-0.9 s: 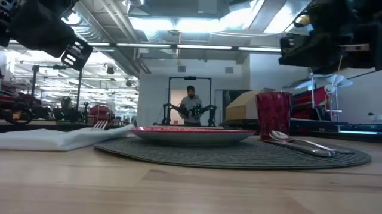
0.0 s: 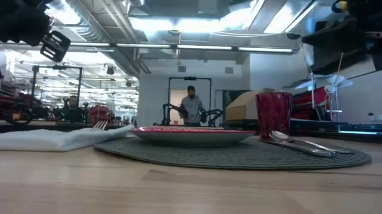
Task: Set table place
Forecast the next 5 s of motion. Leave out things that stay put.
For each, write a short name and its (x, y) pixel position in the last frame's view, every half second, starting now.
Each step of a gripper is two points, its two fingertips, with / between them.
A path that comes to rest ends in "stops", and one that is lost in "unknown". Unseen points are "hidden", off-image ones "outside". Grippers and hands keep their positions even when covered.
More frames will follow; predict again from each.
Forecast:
left gripper: (39, 39)/(37, 39) (49, 50)/(47, 50) (78, 49)/(76, 50) (96, 58)/(95, 61) (98, 57)/(98, 60) (101, 57)/(100, 59) (102, 57)/(102, 60) (101, 64)/(100, 66) (101, 68)/(100, 70) stops
right gripper: (302, 39)/(303, 41) (307, 56)/(307, 58) (300, 59)/(300, 61) (295, 81)/(296, 84) (298, 79)/(299, 82) (301, 77)/(301, 80) stops

